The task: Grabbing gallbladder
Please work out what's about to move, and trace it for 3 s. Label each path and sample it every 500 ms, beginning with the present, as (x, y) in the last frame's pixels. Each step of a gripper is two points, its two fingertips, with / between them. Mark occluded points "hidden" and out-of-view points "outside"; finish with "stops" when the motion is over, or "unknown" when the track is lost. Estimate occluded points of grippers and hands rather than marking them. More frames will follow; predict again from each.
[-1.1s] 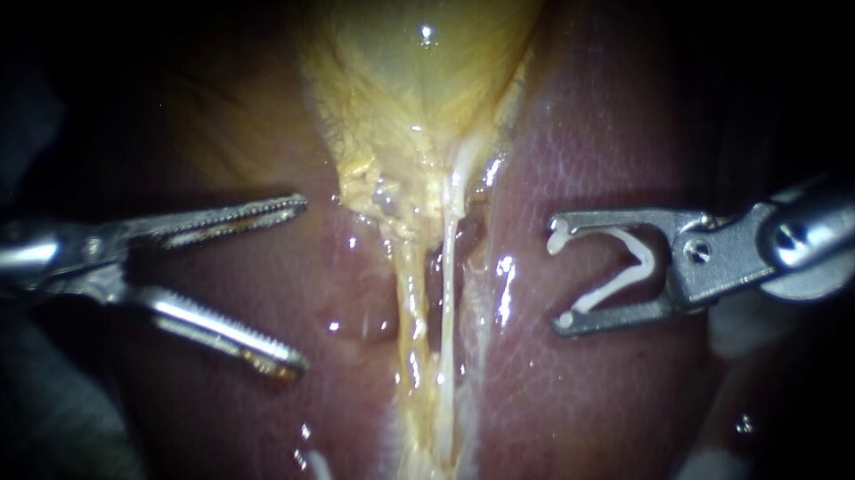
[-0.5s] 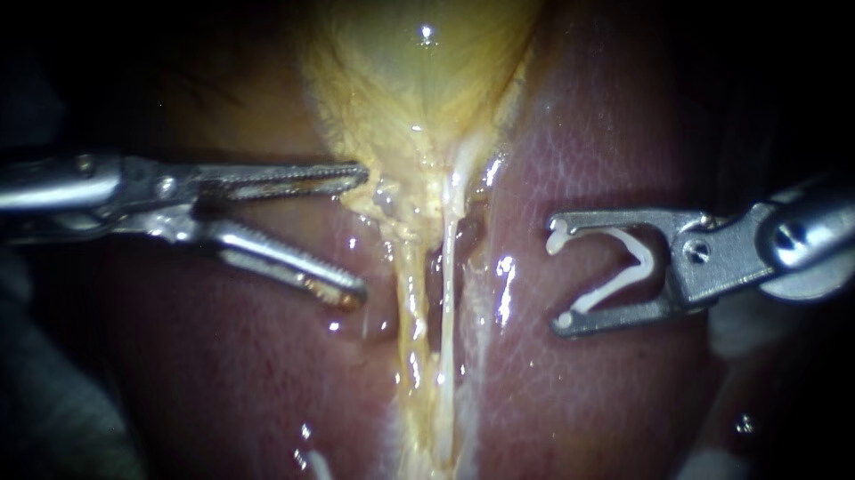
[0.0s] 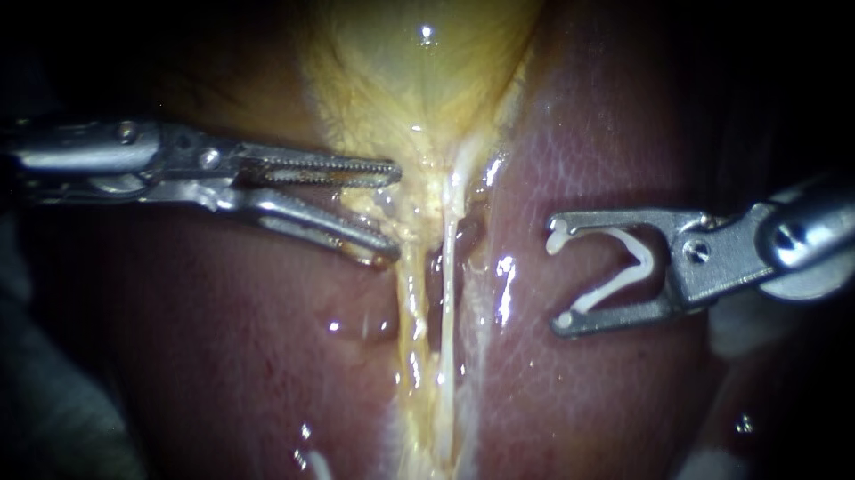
yellow-green gallbladder: (418, 93) (418, 93) (418, 93) (418, 93) (418, 92) (410, 85) (402, 80)
left gripper: (399, 172)/(398, 255) (400, 179)/(396, 240) (400, 186)/(394, 225) (400, 189)/(392, 210) (393, 172)/(387, 195) (353, 147)/(346, 170) (322, 127)/(316, 149)

